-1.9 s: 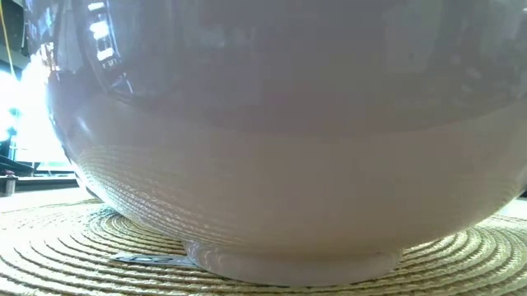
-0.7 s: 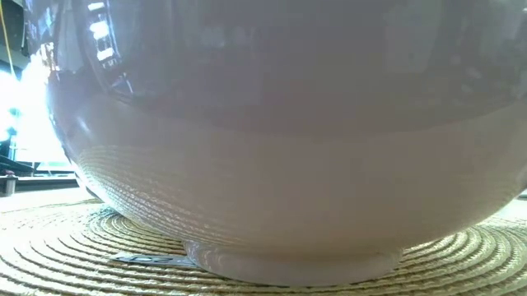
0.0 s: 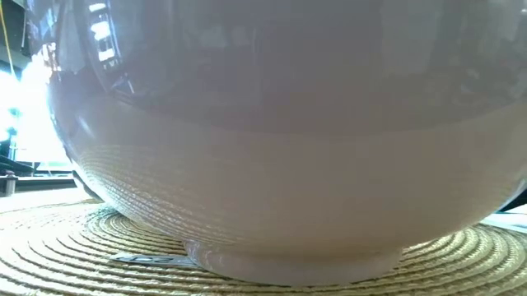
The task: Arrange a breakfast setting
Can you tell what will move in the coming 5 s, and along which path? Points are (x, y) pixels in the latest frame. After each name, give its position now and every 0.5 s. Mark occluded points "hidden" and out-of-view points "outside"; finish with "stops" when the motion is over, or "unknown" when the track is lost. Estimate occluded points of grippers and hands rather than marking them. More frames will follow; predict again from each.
glossy white bowl: (291, 123) (300, 123) stops

